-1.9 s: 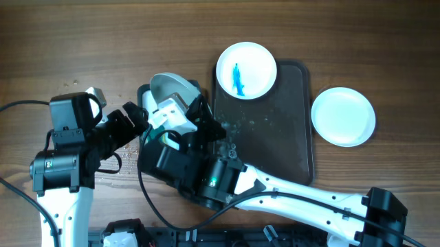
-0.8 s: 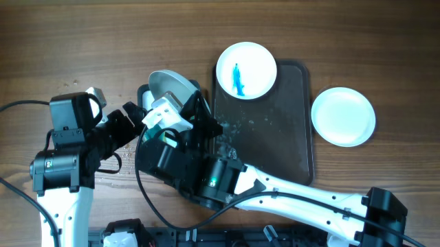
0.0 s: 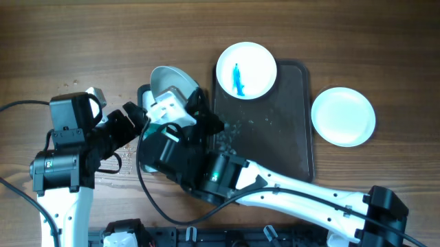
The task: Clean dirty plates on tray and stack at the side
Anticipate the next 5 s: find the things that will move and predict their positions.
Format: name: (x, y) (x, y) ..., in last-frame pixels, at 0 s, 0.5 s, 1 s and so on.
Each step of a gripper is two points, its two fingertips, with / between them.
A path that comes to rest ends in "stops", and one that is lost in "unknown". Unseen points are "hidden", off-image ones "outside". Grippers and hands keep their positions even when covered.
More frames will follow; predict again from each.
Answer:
pale grey-white plate: (178, 97) (253, 86) (330, 84) (342, 112) (344, 116) stops
white plate: (246, 71) (246, 71) (246, 71) (246, 71) (246, 71) (246, 77) (260, 78) (258, 126) (258, 135) stops
robot's left gripper: (116, 133)/(145, 113) (116, 133)/(145, 113) (116, 133)/(145, 113) (116, 133)/(145, 113) (116, 133)/(145, 113) (116, 133)/(145, 113) (116, 133)/(145, 113) (115, 133)/(145, 113) (141, 145)/(162, 135) (164, 157)/(164, 157) (148, 129)/(167, 120)
robot's right gripper: (200, 89)/(200, 89) (280, 73)/(280, 73) (373, 119)/(374, 119) (359, 90)/(375, 102) (275, 59)/(296, 59) (274, 73)/(274, 73) (311, 86)/(312, 87) (286, 139)/(290, 141) (291, 124)/(302, 125) (289, 127)/(300, 129) (289, 127)/(300, 129)

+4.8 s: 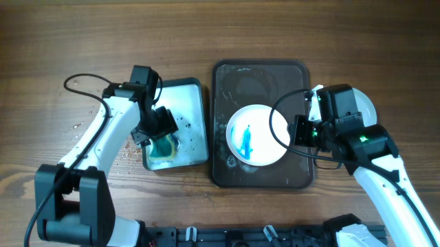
green and yellow sponge: (162, 146) (163, 148) (164, 149) (162, 141) (188, 119) (226, 112) (243, 132) (241, 136) (238, 141) (246, 137) (258, 131)
robot's left gripper: (152, 143)/(173, 134) (158, 133)/(158, 133) (155, 141)/(166, 136) (162, 151)/(163, 151) (169, 103)/(169, 103) (251, 114)/(251, 114) (233, 126)/(233, 126) (261, 128)/(261, 128) (256, 149)/(256, 149) (228, 128)/(228, 128) (273, 131)/(273, 131)
robot's right gripper: (289, 127)/(300, 129) (288, 128)/(299, 129) (296, 125)/(310, 127) (283, 129)/(295, 131) (286, 135)/(287, 135) (286, 136)/(286, 136) (285, 136)/(286, 136) (286, 136)/(287, 136) (285, 138)/(285, 138) (282, 137)/(282, 137) (290, 135)/(290, 135)

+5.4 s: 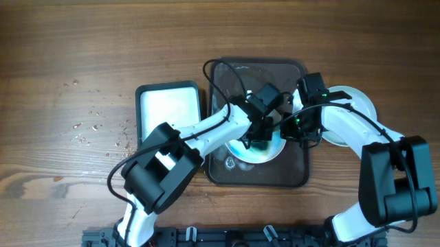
white plate: (255, 133) (253, 134) (255, 134) (244, 126) (211, 108) (185, 108) (180, 100) (181, 99) (188, 102) (195, 110) (203, 117)
green and yellow sponge: (260, 141) (238, 140) (200, 136) (172, 137) (168, 143) stops
robot's left gripper: (259, 137)/(259, 137) (228, 132)/(228, 132) (197, 121)/(197, 121) (162, 140)/(163, 139) (131, 141)/(160, 125) (124, 152)/(155, 137) (124, 152)/(155, 137) (124, 152)/(155, 137) (127, 150)/(154, 137) (144, 162)/(161, 149) (147, 161)/(167, 146)
robot's right gripper: (285, 137)/(285, 137) (283, 137)/(283, 137) (283, 132)/(283, 132) (296, 132)/(297, 132) (245, 99)/(245, 98) (206, 99)/(206, 99) (197, 96)/(197, 96) (196, 95)/(196, 94) (212, 92)/(213, 92) (225, 98)/(226, 97) (226, 115)/(226, 115)

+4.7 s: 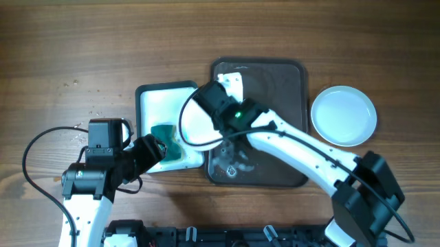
white plate: (201, 119) (205, 117) (184, 88) (187, 86) (220, 82) (273, 77) (327, 73) (344, 120) stops
robot's right gripper: (232, 108)/(232, 108) (235, 111)/(236, 111) (216, 79)/(216, 79) (203, 74)/(203, 73) (196, 76)/(196, 76) (244, 82)/(245, 82) (364, 90)/(364, 90) (365, 128)/(372, 139) (302, 130)/(327, 130) (313, 118)/(335, 135) (309, 136)/(344, 129)

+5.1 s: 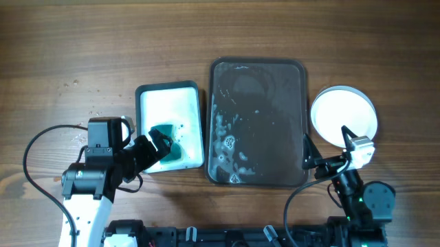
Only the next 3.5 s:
robot's left gripper: (144, 160)/(170, 142) (144, 160)/(170, 142) (142, 157)/(169, 139) (137, 130)/(169, 135) (140, 131)/(171, 138) stops

